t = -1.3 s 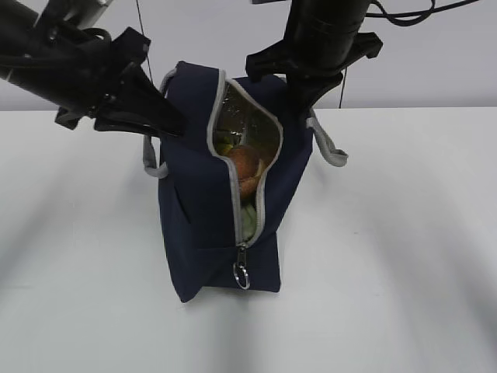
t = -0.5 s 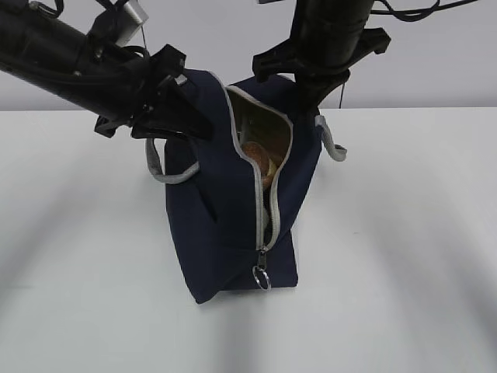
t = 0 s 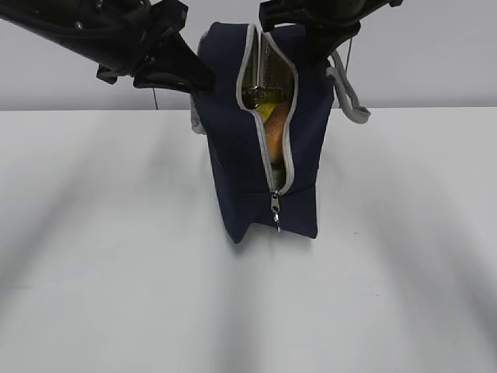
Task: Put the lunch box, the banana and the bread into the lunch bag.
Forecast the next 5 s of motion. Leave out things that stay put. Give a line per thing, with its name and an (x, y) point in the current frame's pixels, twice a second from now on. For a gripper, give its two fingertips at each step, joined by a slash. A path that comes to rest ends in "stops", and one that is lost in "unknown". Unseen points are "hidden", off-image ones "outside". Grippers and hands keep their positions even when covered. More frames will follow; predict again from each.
navy lunch bag: (266, 130) (267, 141) (269, 152) (271, 164) stops
robot's left gripper: (211, 84)/(213, 83) (215, 102)/(217, 101) (210, 115)/(224, 108) (166, 102)/(193, 97) (116, 96)/(145, 97) (101, 97)/(131, 100) (94, 98)/(126, 100) stops
robot's right gripper: (316, 61)/(316, 61) (307, 82)/(307, 82) (297, 86)/(314, 81) (288, 84)/(322, 76) (316, 28)/(358, 18) (349, 74)/(390, 60) (331, 68)/(370, 47) (312, 132)/(345, 108) (312, 224)/(341, 197) (302, 221)/(332, 199) (283, 259)/(310, 239)

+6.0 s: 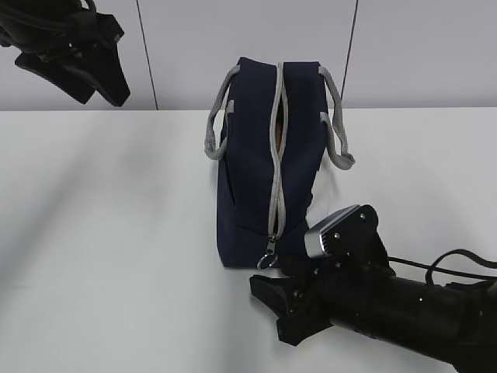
navy lunch bag: (271, 164) (271, 164) (271, 164) (271, 164) (272, 163) (274, 156) (276, 144) (273, 140) (270, 134) (266, 119) (265, 118)
robot's left gripper: (93, 97)/(123, 100) (93, 97)/(123, 100) (93, 97)/(122, 100) (94, 98)/(122, 100) (95, 98)/(123, 100) (98, 98)/(125, 100) (101, 98)/(128, 99) (123, 103)/(149, 106) (127, 104)/(153, 107) (158, 119)/(181, 124) (207, 105)/(228, 108)
robot's right gripper: (255, 285)/(280, 265) (246, 283)/(270, 262) (256, 274)/(271, 262) (268, 270)/(268, 270) (268, 265)/(268, 265) (282, 235)/(282, 235) (282, 170)/(282, 170) (274, 119)/(274, 119) (268, 81)/(268, 81) (255, 44)/(255, 44) (254, 39)/(254, 39)

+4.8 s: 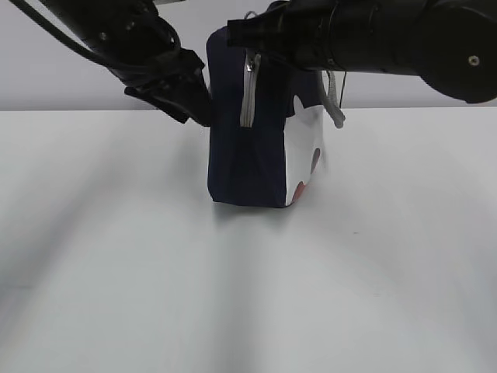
navy lunch bag: (266, 117) (265, 119) (255, 138) (251, 143) (249, 145) (246, 146) (242, 152) (232, 159) (226, 165) (223, 164) (221, 161)
robot's left gripper: (190, 118)/(211, 121) (222, 116)/(233, 118) (195, 145)/(196, 145) (186, 153)/(186, 153) (182, 157)/(182, 157) (174, 151)/(174, 151) (171, 149)/(171, 149) (163, 111)/(185, 122) (186, 72)/(209, 80) (222, 93)/(227, 94) (219, 99)/(219, 99)
robot's right gripper: (254, 38)/(254, 38) (255, 40)/(255, 40) (255, 44)/(255, 44) (299, 34)/(299, 34) (316, 48)/(316, 48) (333, 44)/(333, 44) (336, 55)/(336, 55) (300, 66)/(300, 66) (291, 67)/(291, 67) stops

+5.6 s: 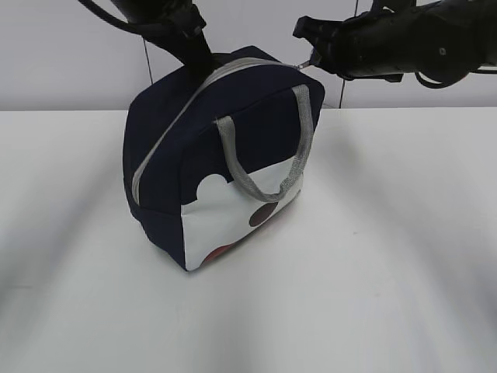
navy lunch bag: (217, 157) (216, 160) (214, 162) (213, 163) (212, 163) (212, 162) (210, 161) (208, 163) stops
robot's left gripper: (204, 69)/(204, 69) (202, 70)/(202, 70) (201, 70)/(201, 70) (201, 70)/(201, 70) (201, 71)/(201, 71) (200, 72)/(200, 72) (200, 72)/(200, 72) (189, 73)/(193, 74) (159, 70)/(193, 77) (135, 39)/(169, 46) (64, 58)/(101, 63)
robot's right gripper: (322, 60)/(322, 60) (322, 108)/(322, 108) (319, 125)/(319, 125) (319, 125)/(319, 125) (316, 125)/(325, 128) (337, 127)/(360, 128) (388, 160)/(416, 158) (393, 160)/(423, 157) (378, 154)/(408, 152) (367, 150)/(397, 148) (401, 95)/(433, 93)

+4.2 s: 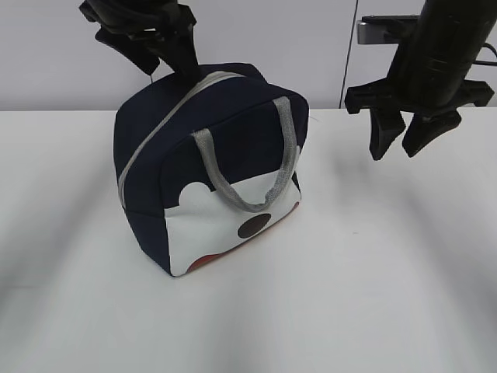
robot's left gripper: (158, 70)/(193, 77) (112, 42)/(146, 49) (27, 71)/(66, 76) outside outside stops
robot's right gripper: (376, 155)/(406, 152) (375, 126)/(406, 125) (429, 98)/(463, 95) outside outside stops

